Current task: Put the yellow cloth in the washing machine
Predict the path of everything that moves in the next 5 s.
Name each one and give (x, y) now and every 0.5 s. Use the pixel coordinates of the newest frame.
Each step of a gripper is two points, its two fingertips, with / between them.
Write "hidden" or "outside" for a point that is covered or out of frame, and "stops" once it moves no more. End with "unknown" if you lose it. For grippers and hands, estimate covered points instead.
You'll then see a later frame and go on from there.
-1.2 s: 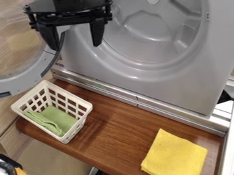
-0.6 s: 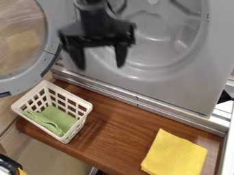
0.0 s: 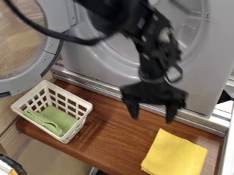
yellow cloth: (175, 158) (175, 158) (175, 158) (175, 158) (172, 157) (166, 151) (150, 122) (129, 83) (131, 62) (136, 52) (135, 51)
black robot gripper: (135, 119)/(169, 123) (149, 146)/(181, 152) (154, 154)/(184, 163) (156, 159)/(183, 169) (160, 159)/(178, 165) (160, 151)/(170, 153) (144, 117)/(155, 118) (123, 80)/(134, 80) (126, 59)/(136, 60) (131, 49)/(139, 50) (128, 47)/(140, 49)

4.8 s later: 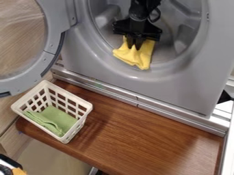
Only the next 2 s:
black robot gripper: (130, 49)/(138, 50) (126, 45)/(144, 48) (126, 46)/(151, 50) (133, 57)/(161, 61) (147, 71)/(182, 75)

